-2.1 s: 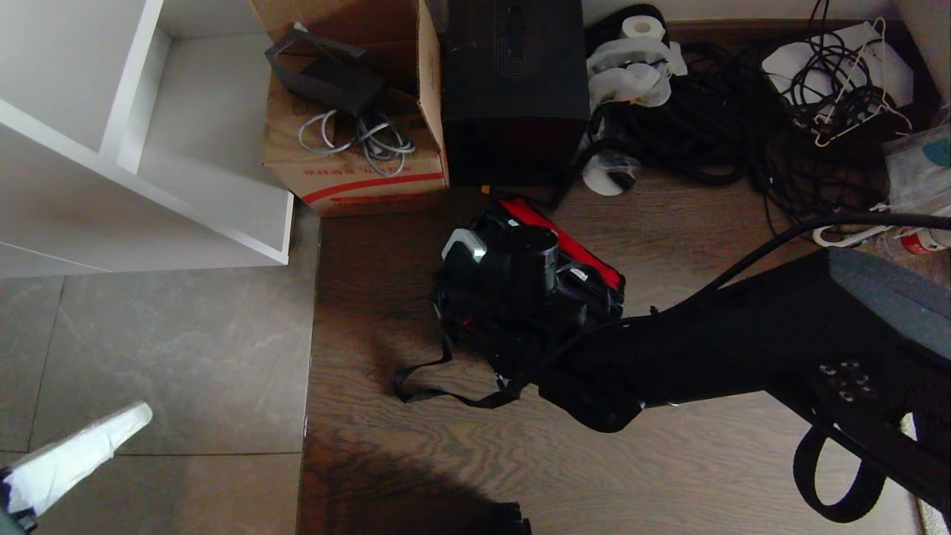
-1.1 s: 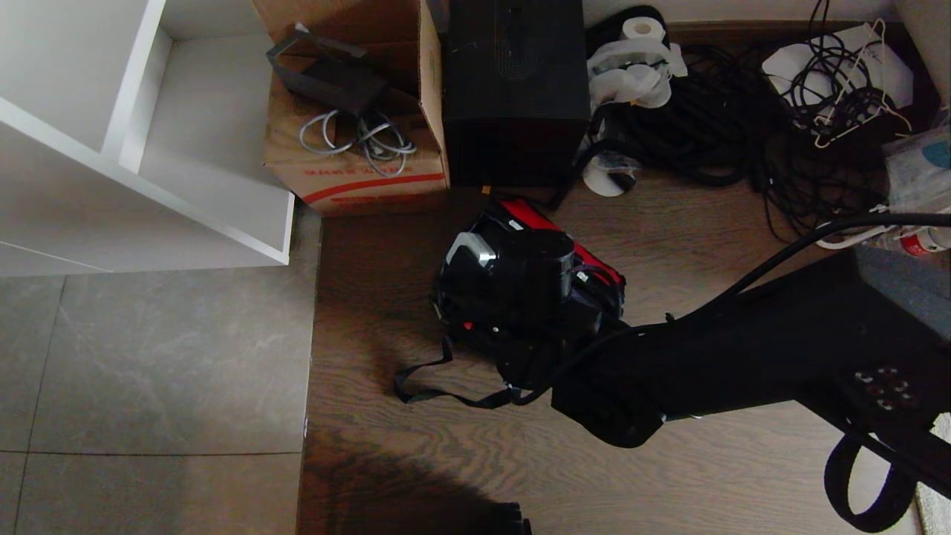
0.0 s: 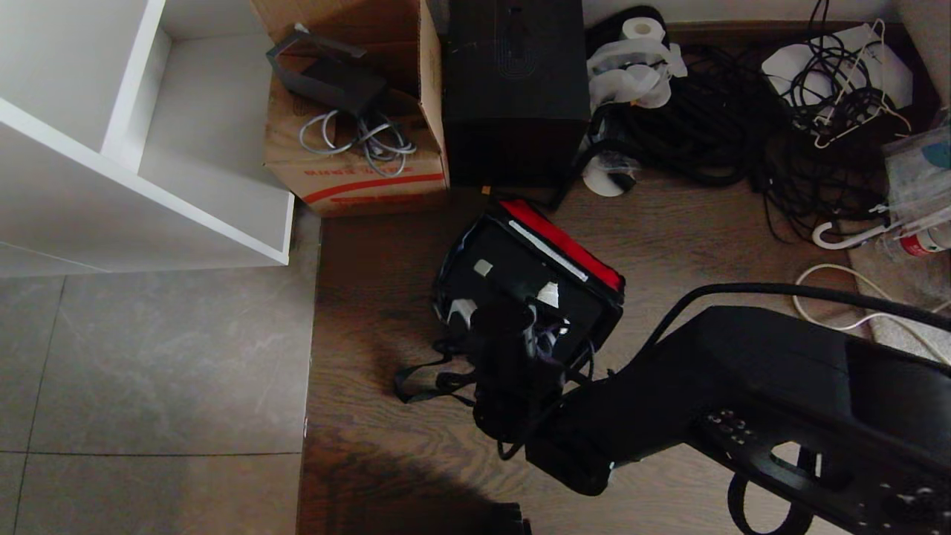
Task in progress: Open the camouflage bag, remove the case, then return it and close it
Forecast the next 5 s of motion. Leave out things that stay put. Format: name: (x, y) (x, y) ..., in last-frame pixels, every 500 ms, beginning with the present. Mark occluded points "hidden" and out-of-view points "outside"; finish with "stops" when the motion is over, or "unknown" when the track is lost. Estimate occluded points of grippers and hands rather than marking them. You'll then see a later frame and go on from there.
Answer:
black case with handle: (525, 291) (525, 291) (525, 291) (525, 291) (526, 290) (529, 285) (535, 287) (531, 291) (515, 294) (509, 277) (525, 256)
robot's right gripper: (538, 311) (521, 313) (526, 310) (528, 293) (549, 283) (568, 274) (575, 276) (561, 287) (527, 278) (518, 238) (537, 201)

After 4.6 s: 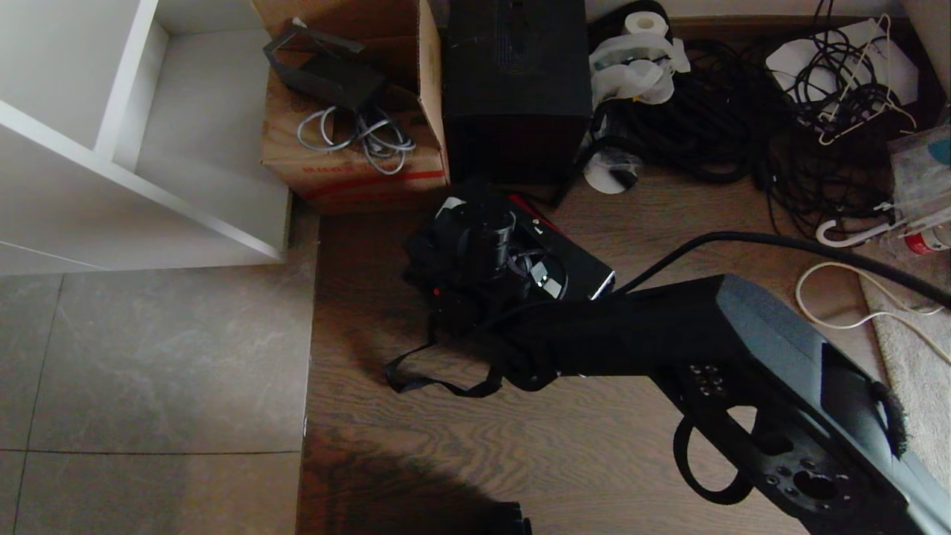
black case with handle: (508, 273) (529, 251) (600, 244) (675, 238) (716, 255) (698, 272) (669, 281) stops
robot's right gripper: (521, 230) (542, 193) (596, 163) (726, 162) (776, 202) (734, 237) (706, 269) (676, 315) (652, 303) (797, 262) outside

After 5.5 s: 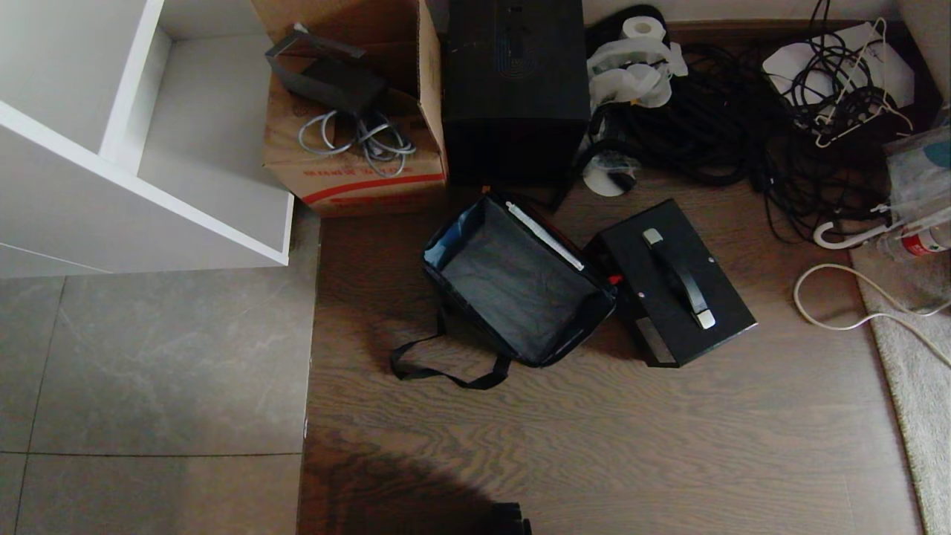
camouflage bag with red lid: (519, 279) (519, 279) (519, 279) (519, 279) (519, 279) (519, 279) (519, 279) (519, 279) (519, 282) (518, 287) (516, 308)
black case with handle: (669, 282) (669, 282) (669, 282) (669, 282) (669, 282) (669, 282) (669, 282) (669, 282) (667, 285) (665, 290) (655, 310)

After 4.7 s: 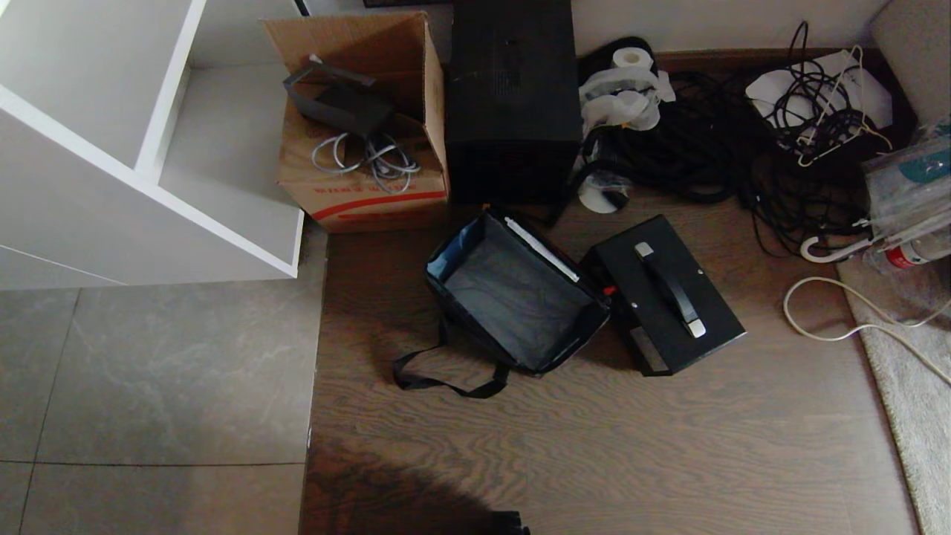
camouflage bag with red lid: (517, 293) (516, 315) (514, 337) (513, 345) (513, 351) (513, 351) (513, 343) (514, 320) (517, 299) (520, 278) (521, 272)
black case with handle: (661, 296) (652, 316) (643, 337) (641, 344) (639, 349) (639, 349) (642, 342) (650, 321) (658, 302) (671, 279) (675, 274)

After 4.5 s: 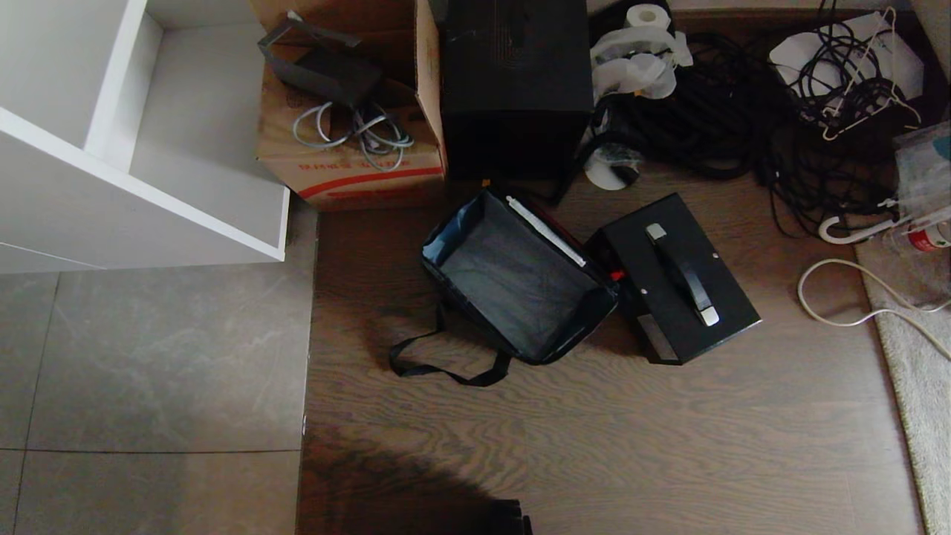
robot's right gripper: outside outside outside outside (751, 328) (661, 285) (705, 282) (701, 287) (677, 267) (690, 261) (713, 258)

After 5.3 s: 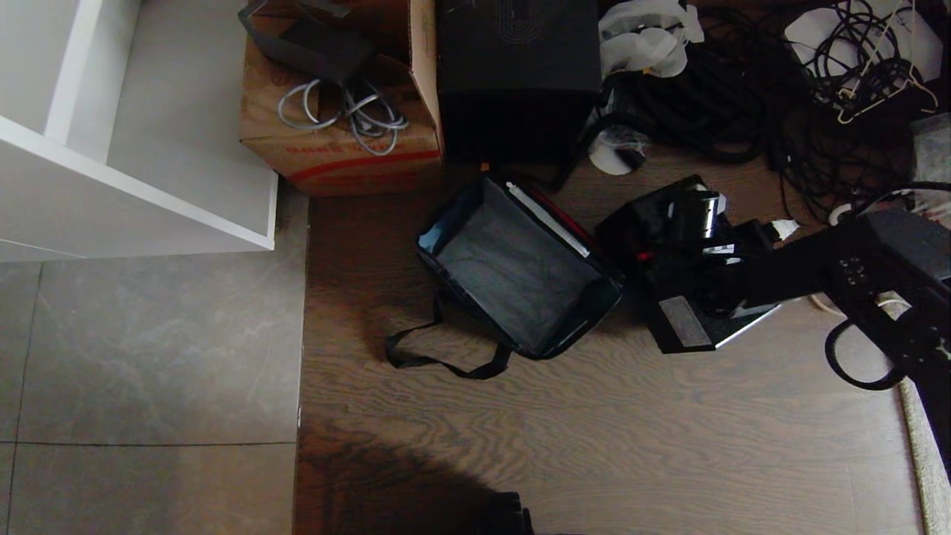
black case with handle: (689, 266) (698, 267) (706, 267) (712, 261) (707, 230) (702, 199) (661, 191) (607, 201) (550, 228) (518, 253) (519, 261)
robot's right gripper: (737, 258) (756, 263) (745, 269) (770, 239) (791, 202) (776, 160) (735, 141) (657, 160) (595, 176) (562, 219) (555, 240)

